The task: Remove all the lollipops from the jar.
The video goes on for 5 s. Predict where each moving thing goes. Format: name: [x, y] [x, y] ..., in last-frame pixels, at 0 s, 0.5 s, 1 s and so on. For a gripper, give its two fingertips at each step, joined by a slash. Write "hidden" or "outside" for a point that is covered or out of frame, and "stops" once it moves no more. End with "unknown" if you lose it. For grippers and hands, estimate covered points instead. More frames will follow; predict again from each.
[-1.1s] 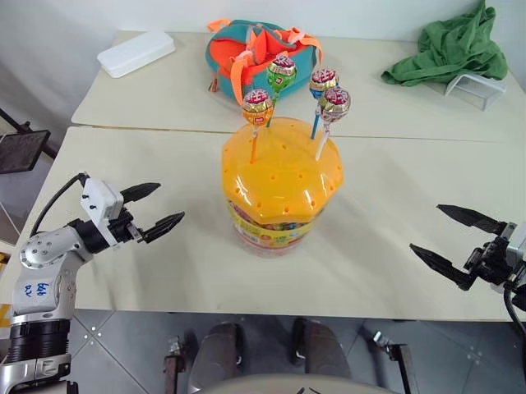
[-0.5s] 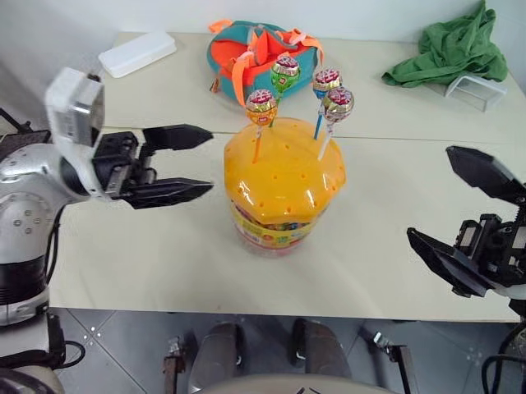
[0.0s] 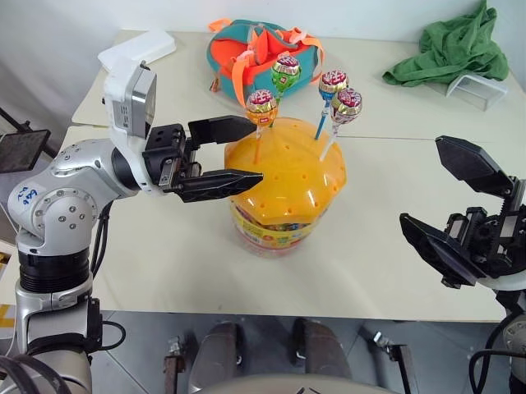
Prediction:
orange lollipop: [260, 120] [226, 130] [131, 154] [136, 234] [151, 227] [144, 230] [141, 232] [142, 232] [142, 232] [139, 234] [137, 236]
green lollipop: [284, 85] [281, 84] [268, 84] [275, 88] [285, 89] [231, 48] [173, 38] [126, 185] [102, 242] [99, 245] [97, 246]
pink lollipop with white stick: [341, 117] [339, 117] [325, 120] [334, 117] [345, 118] [328, 118] [319, 119] [326, 120] [327, 121] [322, 121] [318, 121]
blue lollipop: [330, 98] [326, 97] [320, 97] [318, 97] [330, 98] [316, 98] [311, 97] [315, 100] [315, 101] [311, 101] [308, 101]
left gripper: [257, 126]/[264, 176] [227, 138]/[232, 157] [136, 160]/[138, 164] [136, 236]/[145, 243] [211, 74]/[211, 101] [212, 29]/[215, 45] [168, 31]/[174, 34] [122, 183]/[133, 189] [112, 209]/[128, 230] [145, 165]/[156, 203] [164, 138]/[170, 188]
right gripper: [436, 139]/[400, 215] [417, 171]/[390, 244] [404, 200]/[387, 282] [399, 199]/[389, 269] [471, 149]/[433, 218] [453, 166]/[420, 238] [427, 181]/[402, 256] [385, 189]/[376, 254] [360, 172]/[355, 220] [331, 158]/[328, 182] [314, 149]/[312, 160]

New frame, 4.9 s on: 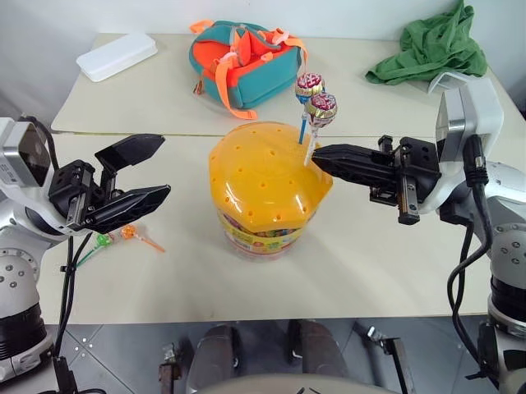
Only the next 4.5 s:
orange lollipop: [137, 236] [136, 237] [136, 237] [136, 237] [134, 239] [134, 240] [136, 237] [135, 238] [136, 236] [128, 245]
green lollipop: [97, 246] [96, 247] [96, 247] [96, 247] [91, 250] [90, 250] [95, 247] [93, 248] [94, 246] [85, 256]
pink lollipop with white stick: [319, 121] [317, 121] [323, 116] [358, 92] [417, 179] [413, 211] [419, 215] [417, 213] [421, 216] [407, 206]
blue lollipop: [308, 101] [306, 101] [307, 101] [312, 104] [301, 101] [300, 101] [311, 103] [306, 97] [464, 122] [464, 192]
left gripper: [164, 138]/[171, 188] [162, 139]/[168, 188] [162, 140]/[166, 188] [160, 137]/[164, 185] [173, 166]/[174, 220] [163, 154]/[168, 205] [149, 141]/[155, 185] [155, 140]/[160, 185] [187, 178]/[187, 236] [183, 181]/[190, 232]
right gripper: [313, 151]/[311, 158] [317, 140]/[312, 167] [314, 133]/[307, 169] [322, 121]/[320, 126] [411, 192]/[407, 196] [422, 175]/[410, 190] [320, 114]/[316, 143] [291, 122]/[288, 130] [455, 140]/[451, 143] [460, 202]/[447, 211]

